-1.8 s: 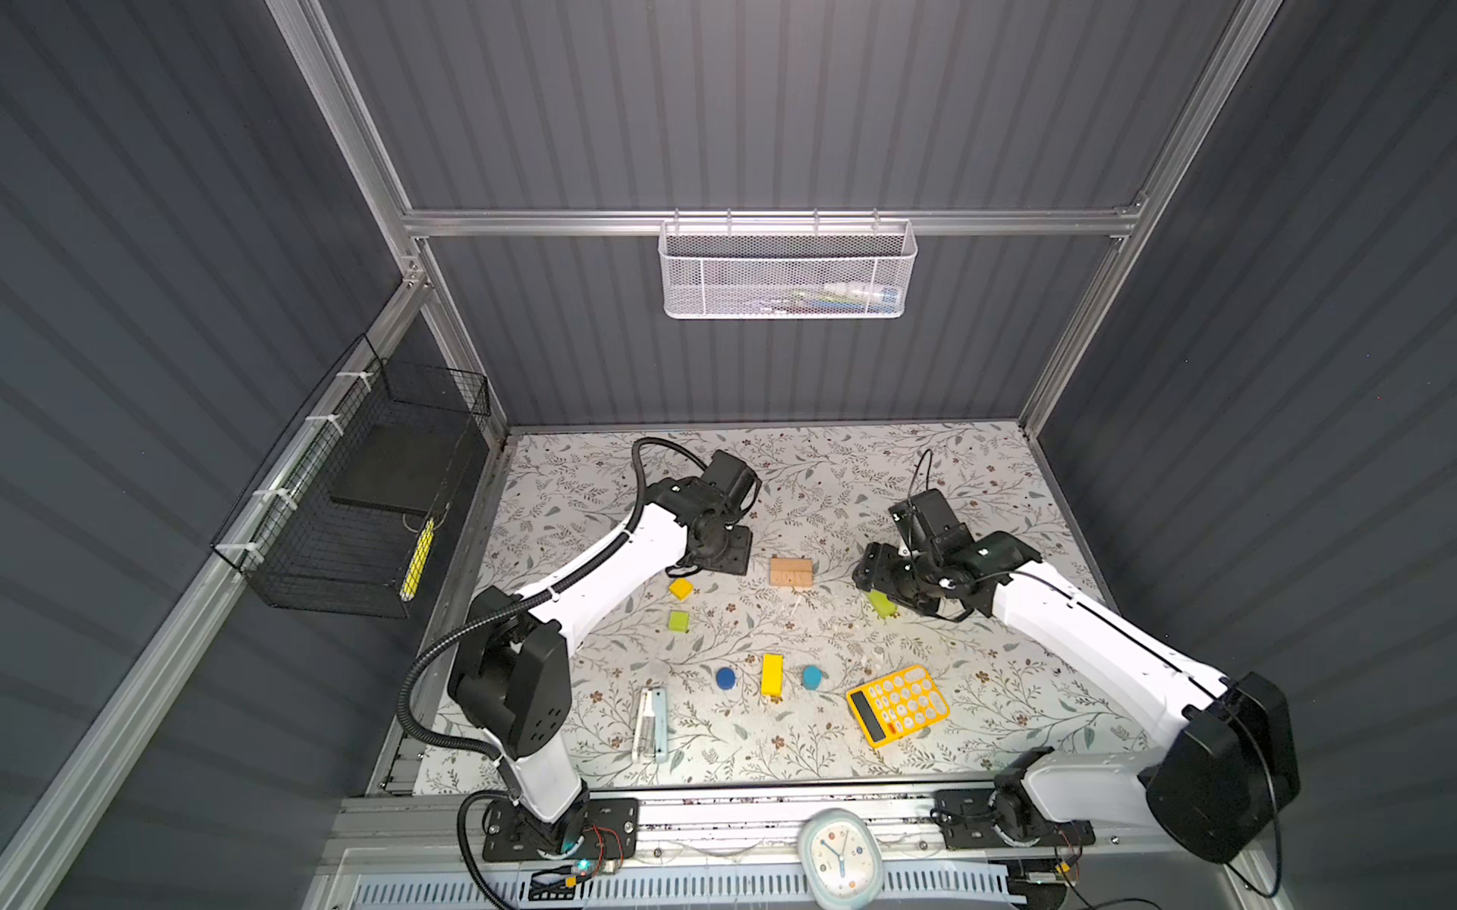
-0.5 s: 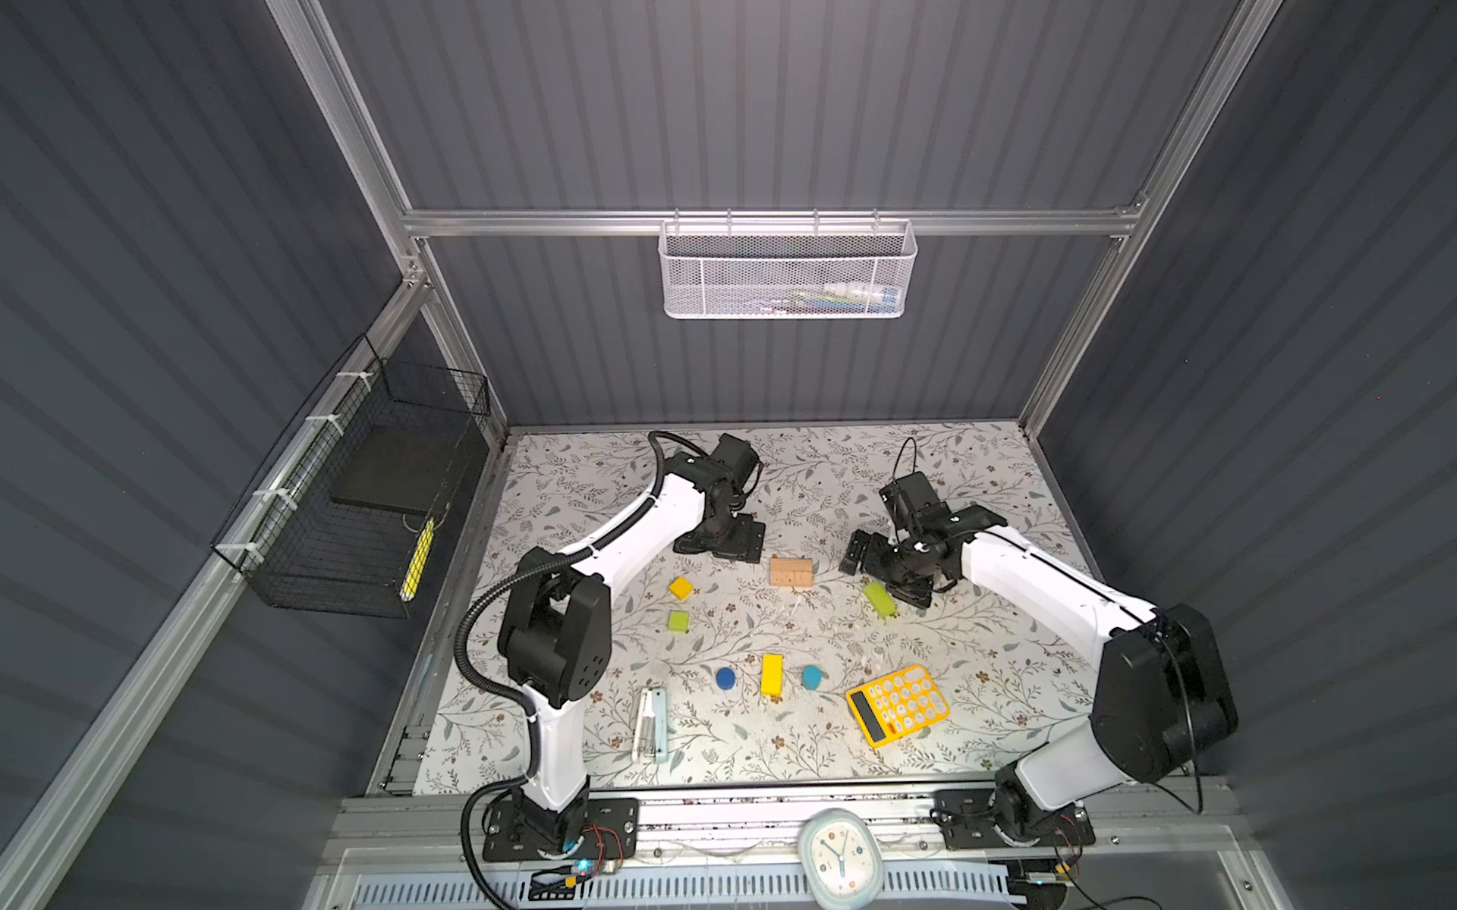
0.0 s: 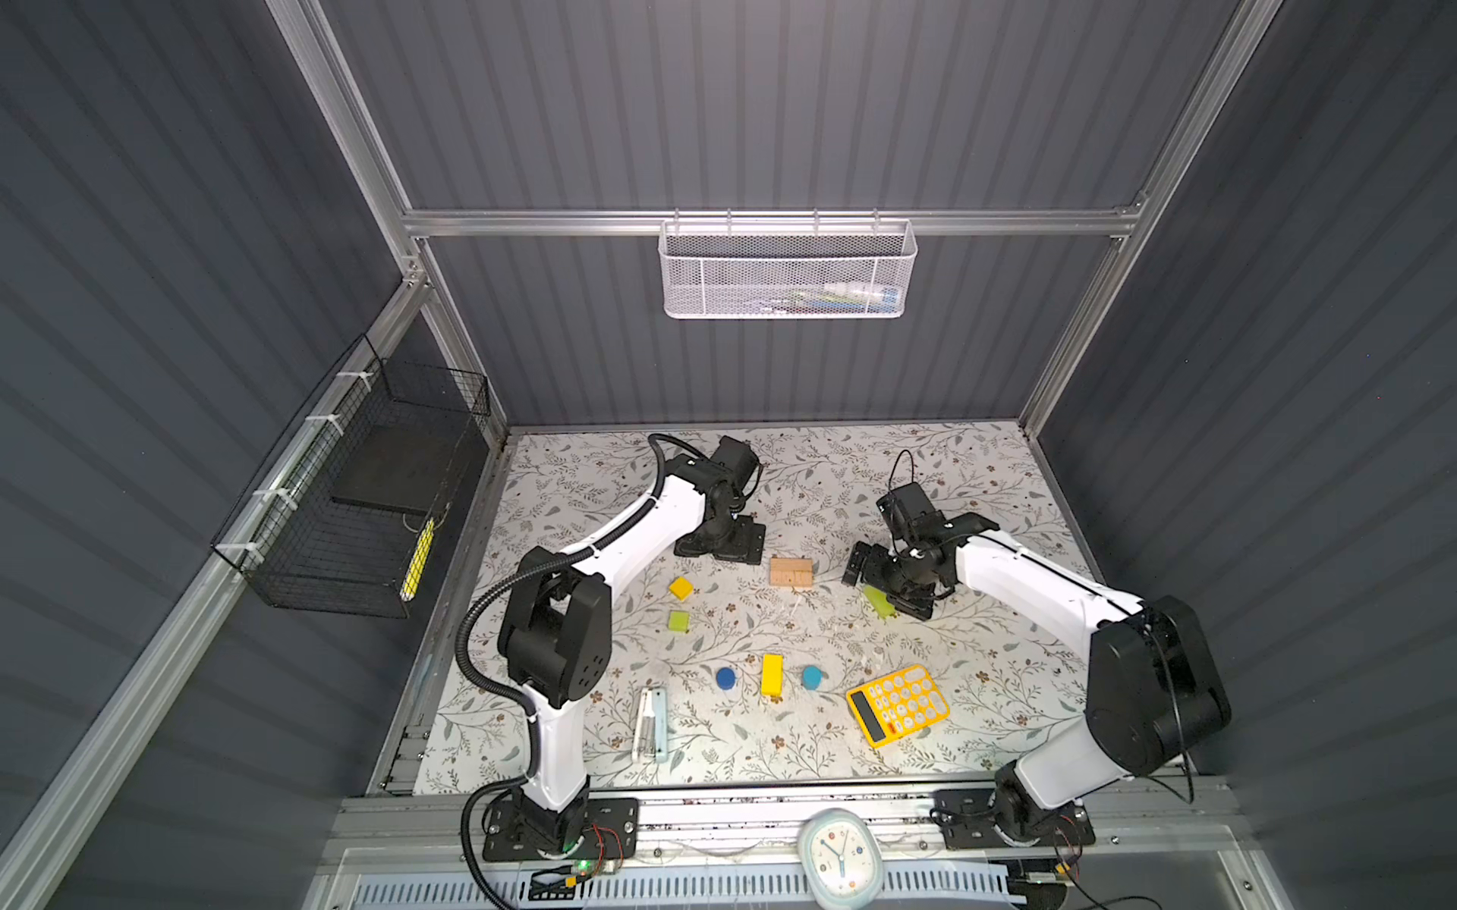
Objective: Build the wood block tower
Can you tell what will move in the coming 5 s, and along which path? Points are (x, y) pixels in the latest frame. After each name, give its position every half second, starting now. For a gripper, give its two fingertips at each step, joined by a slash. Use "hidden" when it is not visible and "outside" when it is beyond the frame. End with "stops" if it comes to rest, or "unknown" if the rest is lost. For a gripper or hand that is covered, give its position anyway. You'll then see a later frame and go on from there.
green rectangular block: (879, 601) (879, 601) (879, 601) (879, 601) (879, 601) (865, 601) hidden (849, 594) stops
robot's right gripper: (844, 580)/(895, 606) (848, 585)/(900, 608) (848, 587)/(900, 607) (844, 580)/(896, 599) (842, 585)/(893, 604) (825, 594)/(875, 611) (807, 594)/(856, 611) (808, 586)/(859, 600) (818, 576)/(866, 568) (824, 588)/(869, 574) (825, 593)/(869, 577)

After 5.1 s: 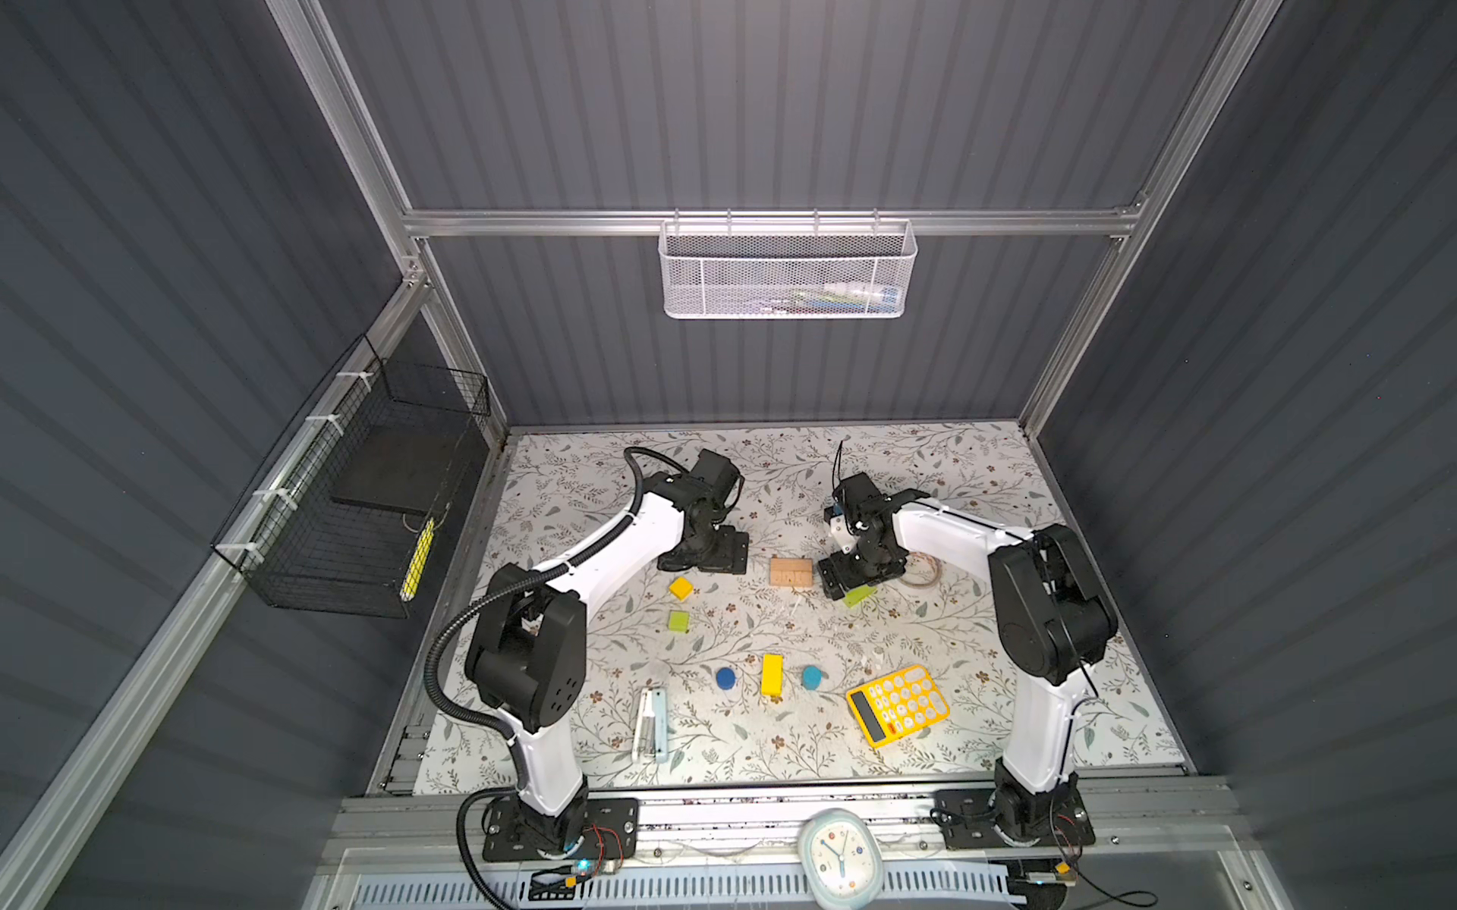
green rectangular block: (858, 594) (858, 596) (856, 598) hidden hidden (847, 571) (808, 566) (795, 564) stops
robot's left gripper: (684, 564)/(737, 566) (682, 566)/(735, 567) (682, 566)/(735, 568) (682, 566)/(735, 567) (680, 566)/(733, 567) (670, 560)/(724, 558) (637, 563)/(691, 556) stops
robot's right gripper: (826, 594)/(869, 578) (830, 601)/(870, 589) (829, 605)/(867, 595) (831, 603)/(868, 596) (833, 604)/(866, 598) (818, 575)/(853, 574) (786, 569)/(821, 570) (775, 567)/(810, 569) stops

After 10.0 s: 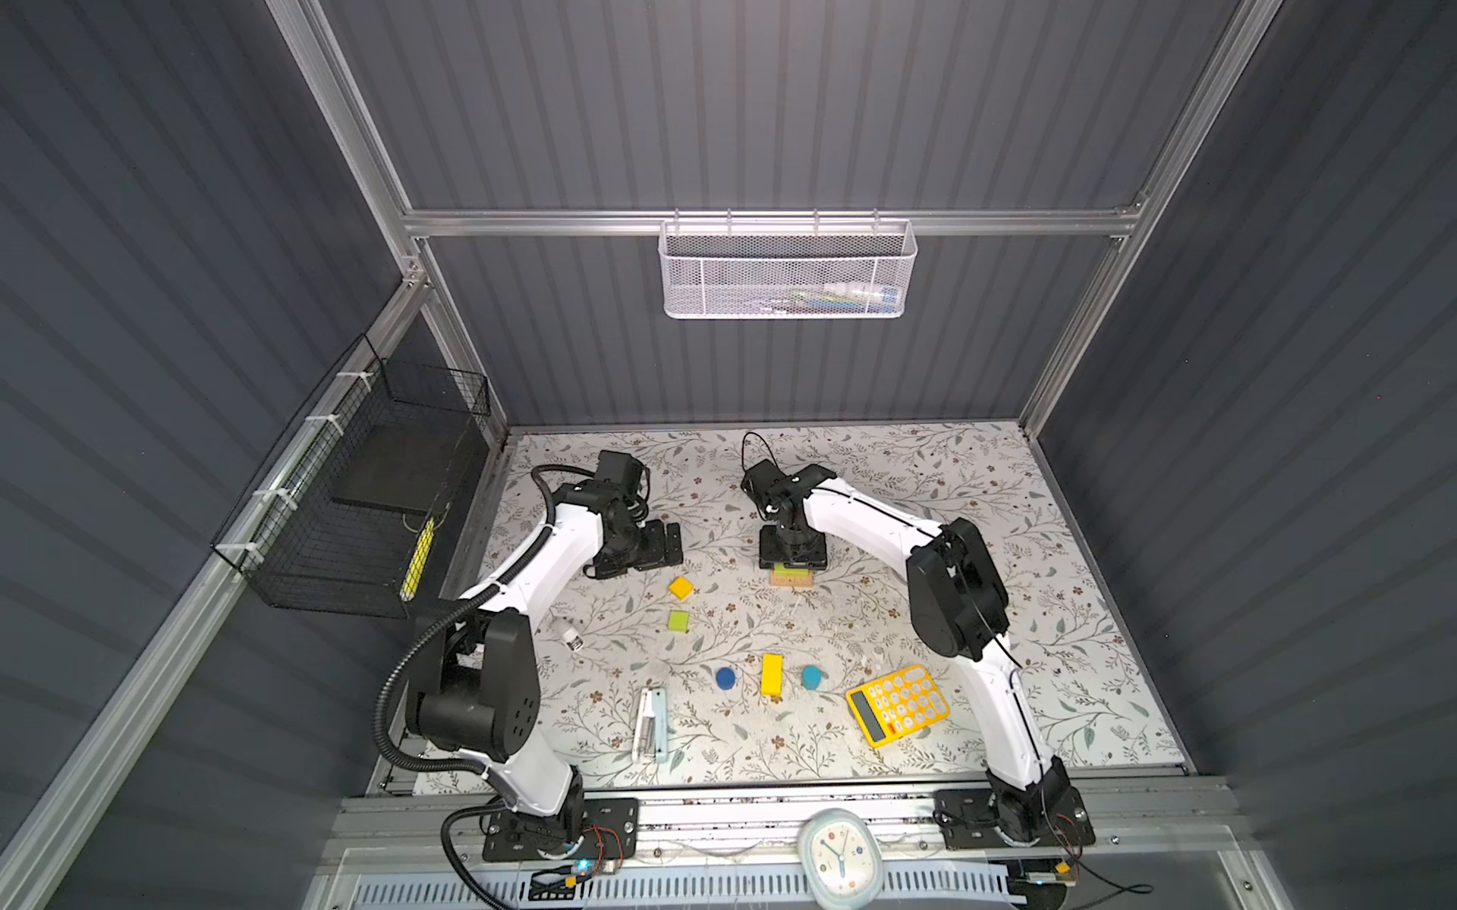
robot's left gripper: (628, 569)/(680, 558) (628, 569)/(680, 558) (628, 569)/(680, 557) (629, 569)/(680, 557) (629, 569)/(680, 558) (632, 582)/(681, 570) (654, 593)/(702, 586) (658, 593)/(701, 579) (670, 593)/(708, 577) stops
robot's right gripper: (770, 567)/(807, 567) (771, 567)/(806, 567) (770, 567)/(807, 567) (765, 565)/(811, 565) (767, 525)/(823, 533) (789, 531)/(843, 544) (811, 532)/(866, 545) (830, 536)/(885, 552) stops

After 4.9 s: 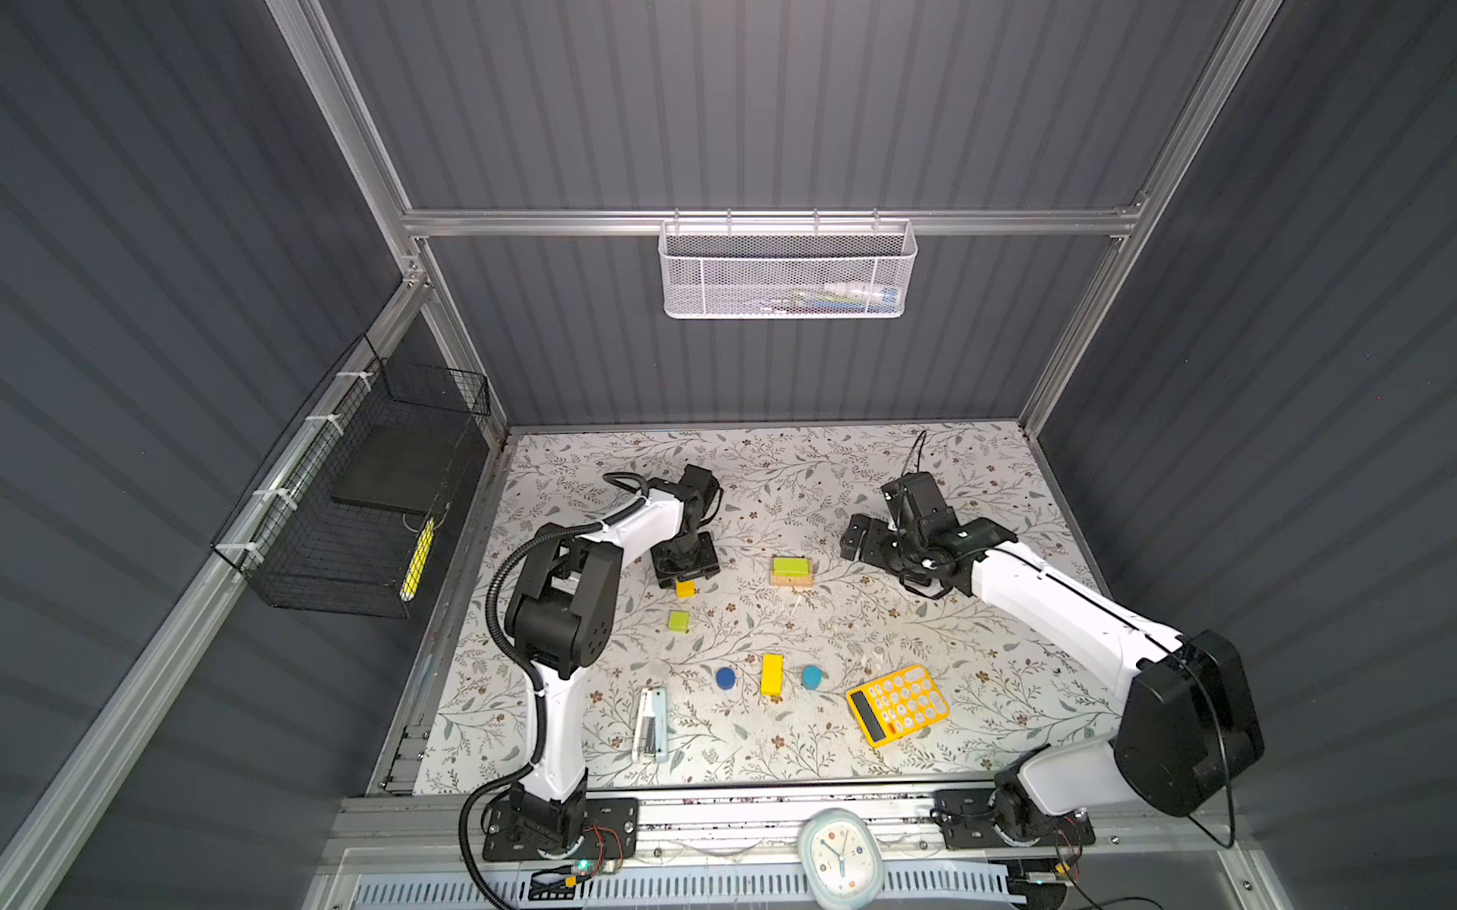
small yellow cube: (685, 589) (685, 589) (685, 591) (684, 591) (684, 588) (693, 568) (734, 544) (763, 546) (772, 552) (776, 562) (780, 562)
robot's left gripper: (677, 586)/(707, 577) (671, 588)/(701, 581) (672, 589)/(699, 583) (674, 593)/(694, 588) (676, 590)/(692, 587) (683, 575)/(699, 572) (729, 539)/(746, 538) (757, 546)/(774, 546) (766, 551)/(783, 552) (771, 560)/(787, 561) (775, 559)/(791, 560)
robot's right gripper: (842, 540)/(894, 559) (839, 541)/(887, 559) (839, 540)/(885, 558) (840, 542)/(885, 560) (841, 542)/(886, 560) (841, 542)/(886, 560) (848, 543)/(895, 561) (864, 540)/(912, 560) (874, 547)/(922, 568) stops

